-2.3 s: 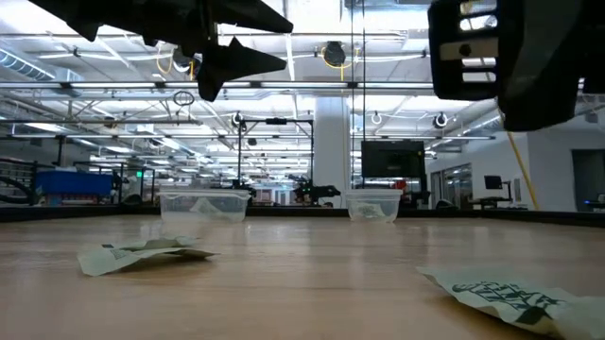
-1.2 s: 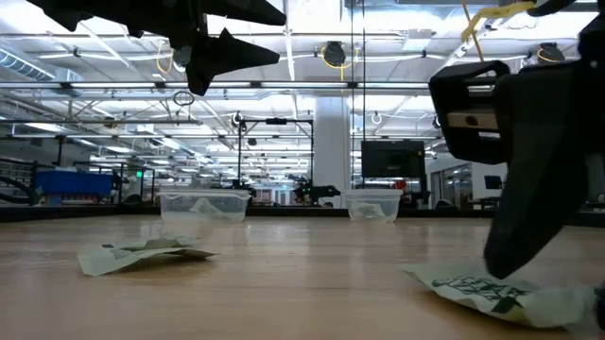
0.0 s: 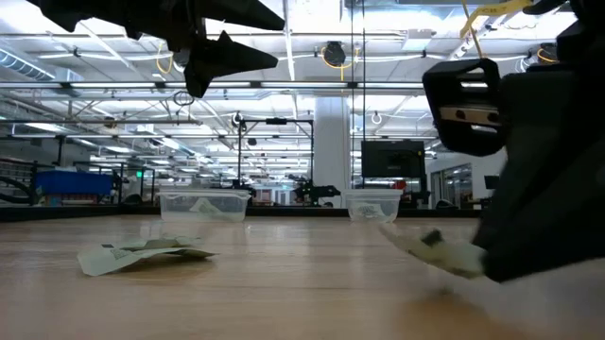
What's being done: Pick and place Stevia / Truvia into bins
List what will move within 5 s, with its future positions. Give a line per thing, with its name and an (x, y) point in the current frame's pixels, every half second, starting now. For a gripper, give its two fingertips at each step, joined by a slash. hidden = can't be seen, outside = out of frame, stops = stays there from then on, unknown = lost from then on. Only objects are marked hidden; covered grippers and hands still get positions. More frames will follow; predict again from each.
pale green sweetener packet: (441, 252) (379, 191) (354, 160) (360, 165) (373, 178) (373, 195) (372, 211) stops
pale green sweetener packet: (144, 259) (144, 259) (144, 259) (144, 259) (144, 259) (144, 259) (144, 259) (144, 259) (144, 259) (146, 259) (157, 259)
robot's left gripper: (279, 61)/(285, 25) (279, 62)/(285, 27) (277, 66)/(283, 32) (277, 66)/(283, 33) (277, 68)/(284, 37) (276, 68)/(284, 37) (263, 41)/outside (219, 63)/(214, 26) (212, 185)/(190, 169) (198, 249)/(181, 274) (192, 257)/(185, 283)
robot's right gripper: (479, 254)/(476, 253) (378, 171)/(378, 170) (352, 164)/(352, 164) (367, 154)/(367, 154) (363, 170)/(363, 170) (357, 167)/(362, 167) (345, 157)/(349, 157) (337, 72)/(335, 80) (337, 56)/(334, 67) stops

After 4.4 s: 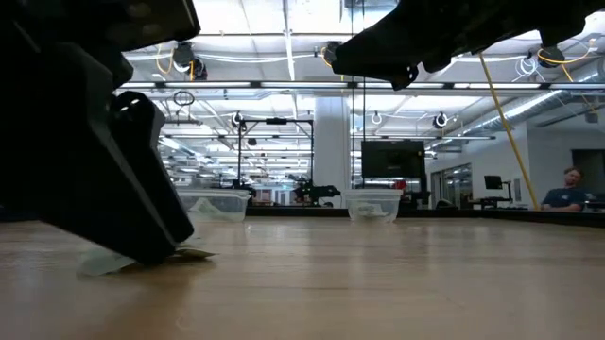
pale green sweetener packet: (144, 259) (155, 259) (165, 258) (182, 220) (201, 164) (206, 160) (211, 157) (201, 179) (200, 203) (202, 216) (202, 216)
robot's left gripper: (189, 241)/(170, 260) (192, 257)/(184, 284) (189, 266)/(186, 276) (200, 246)/(199, 247) (248, 133)/(249, 132) (249, 138)/(249, 139) (235, 150)/(235, 150) (213, 178)/(214, 178) (209, 185)/(220, 184) (239, 120)/(247, 109) (152, 100)/(144, 82)
robot's right gripper: (337, 58)/(335, 69) (337, 58)/(335, 69) (337, 58)/(335, 69) (337, 59)/(335, 69) (338, 59)/(335, 69) (340, 64)/(336, 74) (340, 66)/(337, 75) (343, 73)/(339, 81) (342, 70)/(338, 79) (356, 61)/(346, 71) (354, 59)/(345, 70)

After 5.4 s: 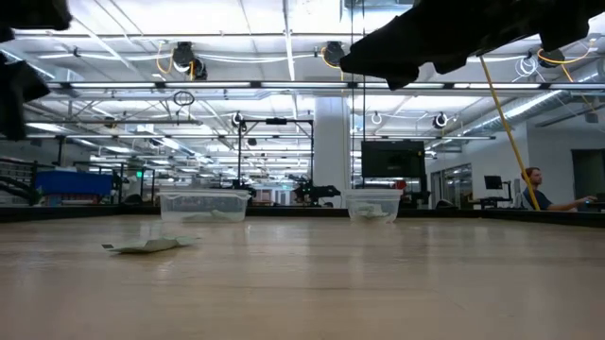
pale green sweetener packet: hidden hidden hidden hidden hidden hidden hidden hidden (164, 188) (175, 188) (189, 191)
robot's left gripper: (20, 139)/outside outside outside outside outside outside outside outside (129, 204)/(129, 204) (207, 165)/(207, 165) (205, 179)/(207, 180)

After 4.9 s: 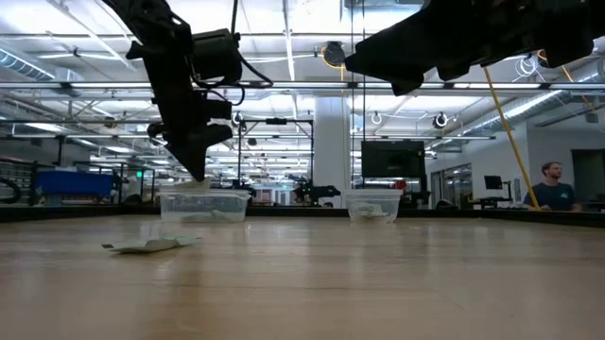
pale green sweetener packet: (151, 245) (151, 245) (151, 245) (151, 245) (151, 245) (151, 245) (151, 245) (150, 245) (148, 245) (205, 202) (261, 160)
pale green sweetener packet: (188, 187) (194, 207) (197, 215) (197, 215) (197, 215) hidden hidden hidden hidden hidden (197, 215)
robot's left gripper: (204, 180)/(204, 180) (204, 174)/(215, 178) (245, 91)/(255, 81) outside outside outside outside outside outside stops
robot's right gripper: (356, 54)/(347, 66) (357, 57)/(348, 67) (376, 42)/(361, 47) (261, 87)/(242, 72) (163, 160)/(156, 144) (180, 231)/(171, 210) (169, 217)/(162, 203) (145, 260)/(140, 243) (173, 278)/(171, 271) (173, 242)/(173, 242) (235, 190)/(235, 190)

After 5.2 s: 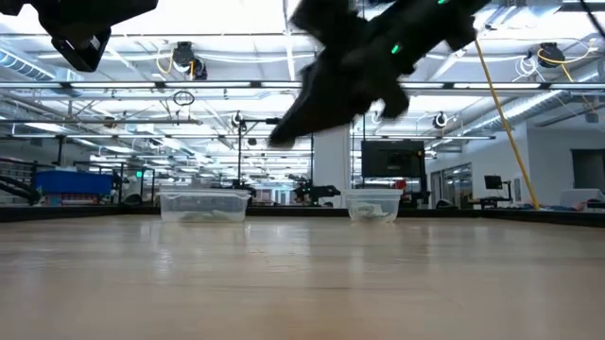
pale green sweetener packet: (284, 144) (335, 153) (365, 170) (364, 198) (366, 206) stops
robot's left gripper: outside (166, 8)/outside (175, 21)/outside (175, 25)/outside (179, 21)/outside (210, 90)/(203, 65) (188, 86)/(179, 65) (173, 73)/(162, 53) (172, 74)/(165, 54) (157, 74)/(150, 53) (147, 51)/(132, 24)
robot's right gripper: (274, 144)/(274, 144) (345, 114)/(345, 114) (358, 163)/(358, 163) (358, 171)/(362, 173) (350, 116)/(351, 127) (446, 46)/(438, 58) (492, 58)/(481, 67) (514, 56)/(500, 63) (495, 76)/(484, 81) (474, 95)/(468, 101) (467, 73)/(463, 80)

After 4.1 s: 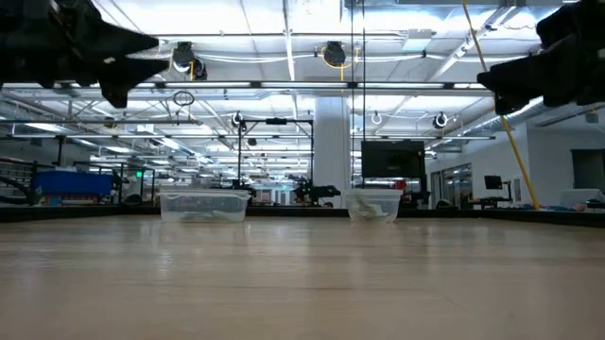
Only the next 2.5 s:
robot's left gripper: (169, 64)/(159, 43) (151, 59)/(139, 33) (147, 51)/(132, 24) stops
robot's right gripper: (492, 81)/(482, 87) (469, 98)/(465, 103) (467, 73)/(463, 80) stops

